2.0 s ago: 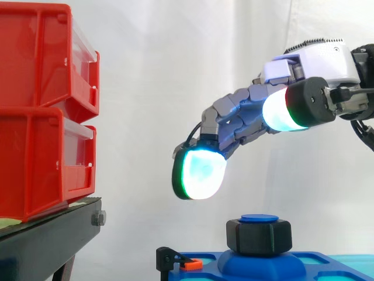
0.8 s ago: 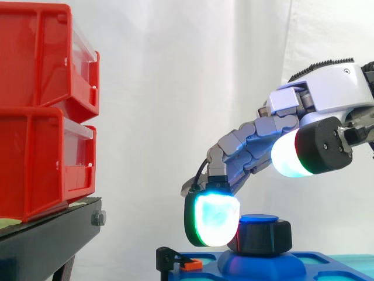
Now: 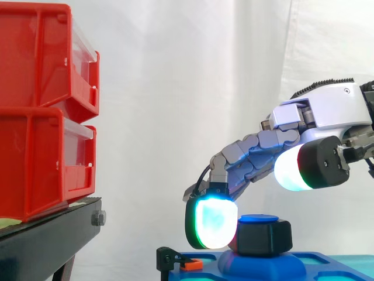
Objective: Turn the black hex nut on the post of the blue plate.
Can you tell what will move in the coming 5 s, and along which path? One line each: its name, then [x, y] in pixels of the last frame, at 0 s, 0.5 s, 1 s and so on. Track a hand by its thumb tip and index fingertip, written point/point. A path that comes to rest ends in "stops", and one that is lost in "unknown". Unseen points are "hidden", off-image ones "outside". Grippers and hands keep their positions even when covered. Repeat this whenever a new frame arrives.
five-fingered robot hand: [292, 172]/[213, 242] [289, 172]/[210, 240] [293, 172]/[212, 235] [297, 171]/[218, 230] [301, 167]/[233, 225] [290, 140]/[211, 209] [282, 123]/[195, 199] [286, 145]/[198, 218] [290, 168]/[201, 236] [294, 186]/[204, 251] [295, 185]/[207, 248]

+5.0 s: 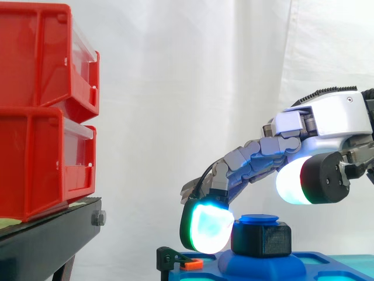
five-fingered robot hand: [295, 185]/[207, 248] [296, 183]/[208, 243] [297, 181]/[210, 238] [295, 174]/[207, 229] [294, 184]/[197, 217] [304, 233]/[191, 221] [310, 264]/[197, 240] [308, 271]/[201, 251] [303, 270]/[205, 256] [300, 267]/[206, 256] [299, 266]/[207, 256]

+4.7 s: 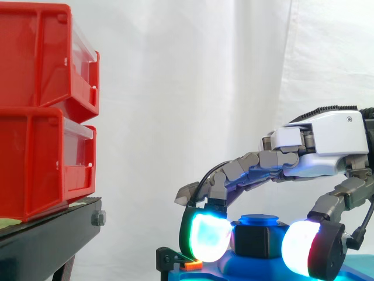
five-fingered robot hand: [299, 266]/[207, 256] [298, 266]/[207, 256] [297, 266]/[208, 256] [297, 266]/[209, 256] [297, 266]/[209, 255] [306, 258]/[203, 250] [304, 230]/[191, 228] [300, 177]/[189, 192] [331, 132]/[225, 167] [368, 120]/[284, 163] [373, 108]/[338, 146]

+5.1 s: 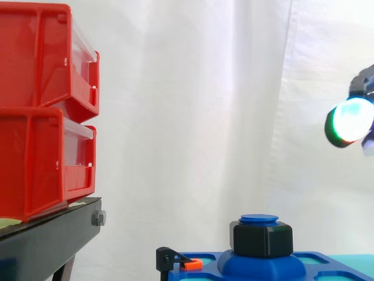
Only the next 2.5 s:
five-fingered robot hand: [373, 105]/[348, 142] [373, 130]/[367, 165] [373, 140]/[373, 174] stops

